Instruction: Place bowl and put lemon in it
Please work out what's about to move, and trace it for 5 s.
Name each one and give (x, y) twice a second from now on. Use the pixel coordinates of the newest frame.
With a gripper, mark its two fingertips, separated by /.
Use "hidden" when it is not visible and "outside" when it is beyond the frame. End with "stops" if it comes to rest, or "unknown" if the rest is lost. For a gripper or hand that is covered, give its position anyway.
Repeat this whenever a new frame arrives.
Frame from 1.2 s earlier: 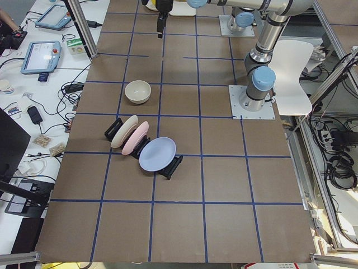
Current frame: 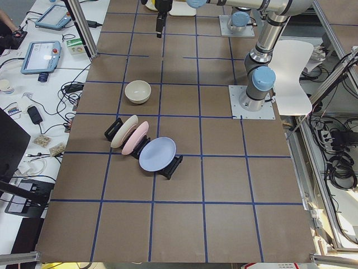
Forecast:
cream bowl: (138, 92) (138, 92) (138, 92) (138, 92) (138, 92) (138, 92) (139, 91) (141, 90) (148, 77) (155, 62) (162, 48)
right gripper: (159, 38)/(159, 35) (159, 41)/(159, 38) (159, 45)/(159, 42) (153, 63)/(153, 59) (141, 91)/(142, 87) (135, 107)/(136, 102) (137, 104)/(138, 100) (139, 101)/(140, 98) (146, 87)/(147, 85) (155, 71)/(155, 69) (162, 57)/(162, 54)

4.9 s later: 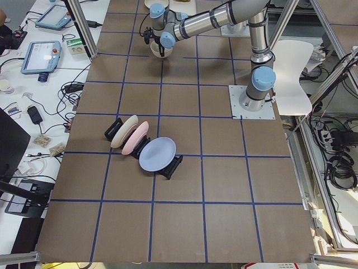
yellow lemon: hidden hidden (153, 8) (155, 21) (158, 33) (161, 44) (162, 48) (163, 49) stops
right gripper: (162, 57)/(162, 54) (163, 58)/(163, 55) (163, 53)/(163, 50) (162, 42)/(162, 38) (163, 45)/(163, 42) (163, 49)/(163, 46) (164, 49)/(164, 46) (164, 48)/(164, 45) (165, 47)/(165, 44) (165, 44)/(165, 41) (164, 42)/(164, 39)
left gripper: outside outside (154, 10)/(154, 6) (155, 24)/(155, 19) (158, 35)/(158, 31) (162, 47)/(162, 42) (163, 49)/(163, 44) (163, 47)/(163, 43) (164, 46)/(164, 41) (164, 30)/(164, 26) (163, 16)/(163, 12)

